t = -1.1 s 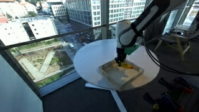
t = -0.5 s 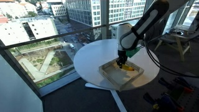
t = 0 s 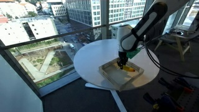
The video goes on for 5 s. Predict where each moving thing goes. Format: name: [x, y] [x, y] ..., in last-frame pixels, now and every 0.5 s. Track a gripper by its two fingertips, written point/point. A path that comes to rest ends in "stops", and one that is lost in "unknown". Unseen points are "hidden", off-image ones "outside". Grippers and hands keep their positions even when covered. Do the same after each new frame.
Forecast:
yellow banana: [127, 68] [127, 69] [118, 74] [114, 75] stops
gripper: [124, 66]/[122, 68] [125, 67]/[122, 69] [126, 65]/[121, 69] [126, 65]/[121, 69] [127, 64]/[121, 69] [127, 62]/[120, 66] [127, 58]/[120, 62] [125, 55]/[118, 58] [125, 52]/[117, 56] [125, 51]/[117, 54] [127, 50]/[119, 53]

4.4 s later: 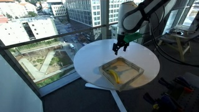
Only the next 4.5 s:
gripper: [124, 51]/[117, 54] [127, 50]/[119, 53] [130, 49]/[122, 53] [134, 49]/[125, 52] [138, 49]/[128, 52] [140, 48]/[130, 51] [141, 48]/[131, 51] [142, 49]/[133, 52] stops

